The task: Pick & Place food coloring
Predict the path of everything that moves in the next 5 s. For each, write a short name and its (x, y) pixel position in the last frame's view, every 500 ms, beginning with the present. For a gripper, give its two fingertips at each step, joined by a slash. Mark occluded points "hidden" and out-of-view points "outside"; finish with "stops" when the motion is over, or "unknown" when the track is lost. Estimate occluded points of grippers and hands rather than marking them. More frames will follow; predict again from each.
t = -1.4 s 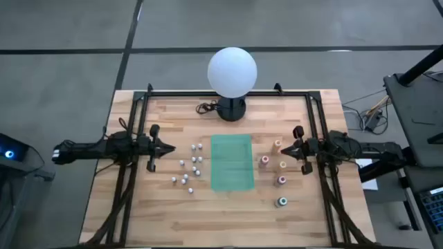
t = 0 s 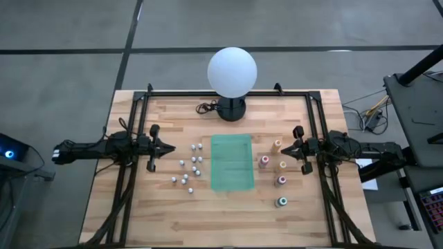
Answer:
robot's right gripper: (281, 152)/(281, 152) (281, 152)/(281, 152) (281, 152)/(281, 152) (281, 152)/(281, 152) (281, 151)/(281, 151) (281, 151)/(281, 151) (281, 151)/(281, 151) (281, 151)/(281, 151) (282, 150)/(282, 150) (283, 139)/(283, 139) (281, 119)/(281, 119)

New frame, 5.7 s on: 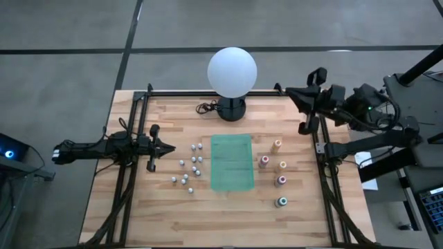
robot's right gripper: (286, 89)/(286, 89) (269, 96)/(269, 96) (271, 96)/(271, 96) (272, 102)/(272, 102) (277, 113)/(277, 113) (280, 123)/(280, 123) (274, 127)/(274, 127) (275, 126)/(275, 126) (287, 121)/(287, 121) (288, 128)/(288, 128) (285, 131)/(285, 131)

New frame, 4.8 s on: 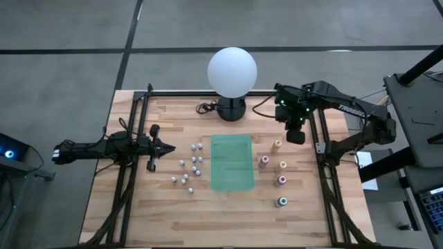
robot's right gripper: (286, 130)/(286, 130) (282, 134)/(282, 134) (276, 149)/(276, 149) (272, 159)/(272, 158) (269, 164)/(266, 158) (269, 166)/(264, 159) (268, 165)/(263, 157) stops

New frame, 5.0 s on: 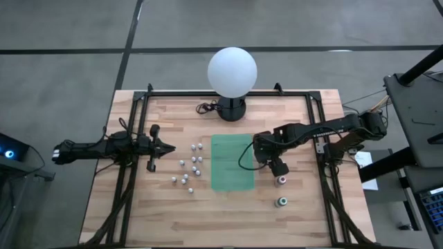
red food coloring bottle: (263, 162) (263, 162) (262, 161) (259, 159) (256, 157) (248, 150) (244, 144) stops
robot's right gripper: (266, 165)/(262, 157) (266, 164)/(263, 158) (265, 163)/(263, 158) (262, 156)/(261, 152) (259, 156)/(258, 152) (250, 151)/(248, 146) (246, 144)/(245, 140) stops

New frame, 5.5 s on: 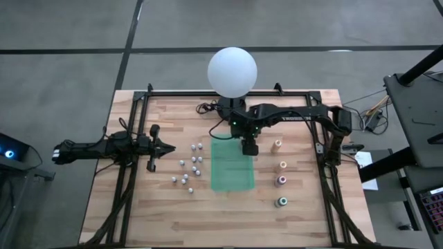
robot's right gripper: (243, 144)/(243, 137) (245, 140)/(245, 132) (249, 139)/(249, 135) (258, 136)/(258, 136) (269, 134)/(269, 134) (278, 132)/(278, 132) (285, 138)/(285, 138) (285, 142)/(285, 142) (283, 137)/(283, 137) (281, 136)/(281, 136) (278, 138)/(278, 137)

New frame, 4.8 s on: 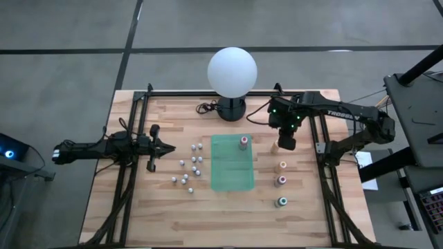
robot's right gripper: (280, 137)/(280, 137) (278, 139)/(278, 136) (279, 143)/(280, 135) (280, 145)/(279, 135) (279, 148)/(276, 138) (278, 148)/(276, 138) (278, 148)/(276, 138) (278, 147)/(276, 141) (277, 146)/(276, 142) (277, 142)/(276, 138) (274, 140)/(273, 136)

